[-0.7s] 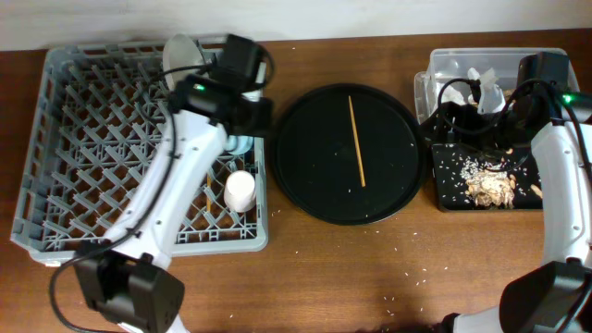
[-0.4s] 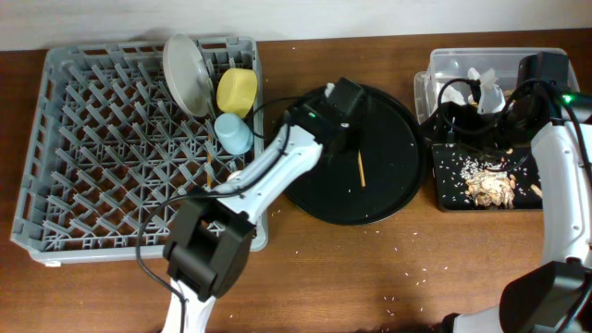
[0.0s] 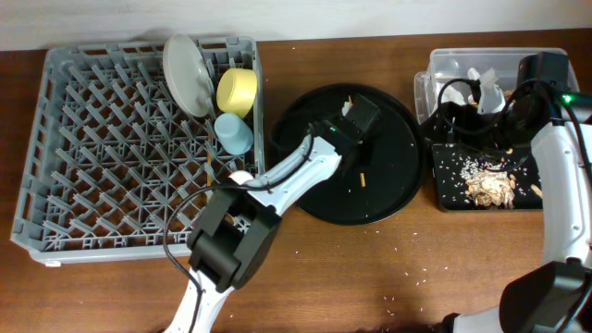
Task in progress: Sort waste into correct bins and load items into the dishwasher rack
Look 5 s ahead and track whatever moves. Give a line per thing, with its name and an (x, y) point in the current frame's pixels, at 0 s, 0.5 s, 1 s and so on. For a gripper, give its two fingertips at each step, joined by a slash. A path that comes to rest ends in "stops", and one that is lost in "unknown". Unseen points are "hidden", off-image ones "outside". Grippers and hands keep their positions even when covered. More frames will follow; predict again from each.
wooden chopstick: (356, 142) (360, 142) (364, 142) (299, 132) (216, 126) (201, 155) (201, 163) stops
robot's left gripper: (344, 152)/(367, 156) (348, 158)/(366, 162) (359, 166)/(359, 166) (299, 133)/(299, 133) (203, 147)/(203, 147) (192, 175)/(198, 175) (193, 129)/(213, 128) (175, 123)/(229, 117) stops
robot's right gripper: (420, 130)/(455, 144) (420, 130)/(455, 144) (420, 130)/(455, 144) (420, 130)/(455, 144) (420, 130)/(455, 144) (420, 130)/(455, 144) (420, 130)/(455, 144) (419, 130)/(454, 144) (396, 156)/(445, 141) (391, 211)/(437, 195) (394, 210)/(440, 196)

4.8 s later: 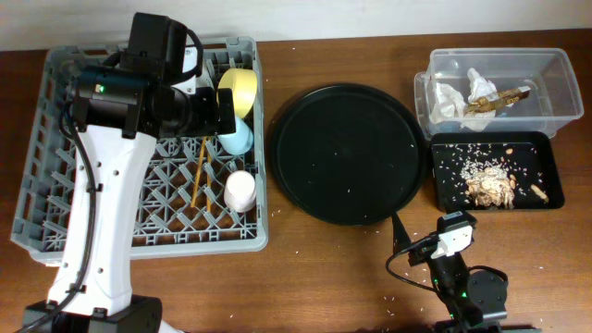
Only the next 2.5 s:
robot's left gripper: (176, 122)/(230, 117) (172, 120)/(226, 114) (109, 138)/(170, 133) (142, 212)/(193, 207) (147, 214)/(198, 211) (147, 214)/(198, 211)

